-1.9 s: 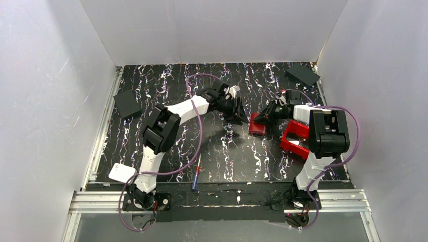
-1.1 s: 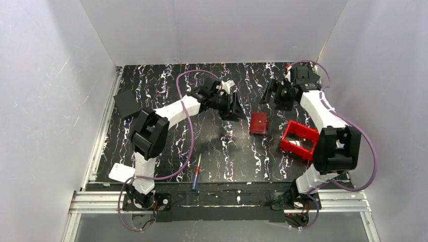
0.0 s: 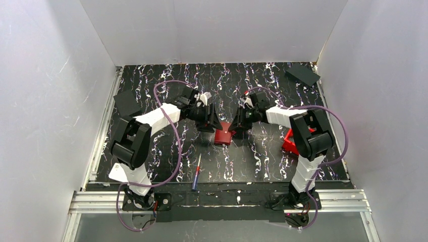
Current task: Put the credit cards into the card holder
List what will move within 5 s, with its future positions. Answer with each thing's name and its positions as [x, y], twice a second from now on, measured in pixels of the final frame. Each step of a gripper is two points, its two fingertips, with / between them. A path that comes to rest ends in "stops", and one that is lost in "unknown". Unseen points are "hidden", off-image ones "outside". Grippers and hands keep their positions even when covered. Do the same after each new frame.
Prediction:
robot's left gripper: [216, 131]/[222, 129] [215, 139]/[219, 138] [215, 140]/[220, 140] [215, 140]/[220, 140] [215, 140]/[220, 140] [215, 140]/[220, 140] [215, 140]/[220, 140] [215, 140]/[220, 140] [215, 140]/[220, 140] [215, 139]/[220, 138] [221, 123]/[222, 123]
robot's right gripper: [229, 129]/[232, 130] [226, 130]/[228, 130] [228, 129]/[240, 130] [231, 126]/[240, 126] [231, 128]/[236, 128] [232, 128]/[236, 128] [232, 129]/[233, 129] [232, 129]/[232, 129] [226, 128]/[226, 128] stops

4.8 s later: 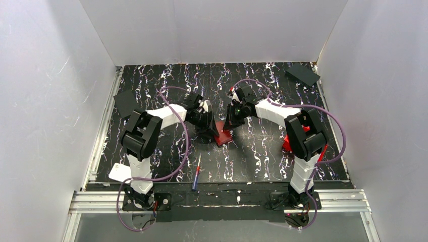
robot's left gripper: [214, 138]/[219, 136] [223, 123]/[223, 123] [222, 127]/[222, 127] stops

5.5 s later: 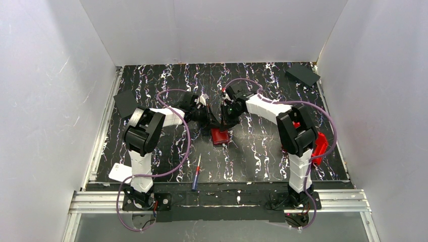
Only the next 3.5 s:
red card holder wallet: [219, 134] [219, 134] hidden hidden hidden hidden [241, 78] [241, 78]
robot's left gripper: [221, 128]/[221, 128] [221, 128]/[221, 128] [220, 118]/[222, 117] [190, 111]/[196, 109] [184, 130]/[191, 128] [186, 129]/[193, 127] [187, 120]/[194, 118] [181, 82]/[191, 84]
robot's right gripper: [221, 134]/[221, 134] [216, 135]/[223, 134] [217, 132]/[231, 128] [214, 137]/[228, 127] [224, 124]/[229, 120] [237, 83]/[243, 81] [229, 81]/[244, 75] [257, 56]/[282, 55]

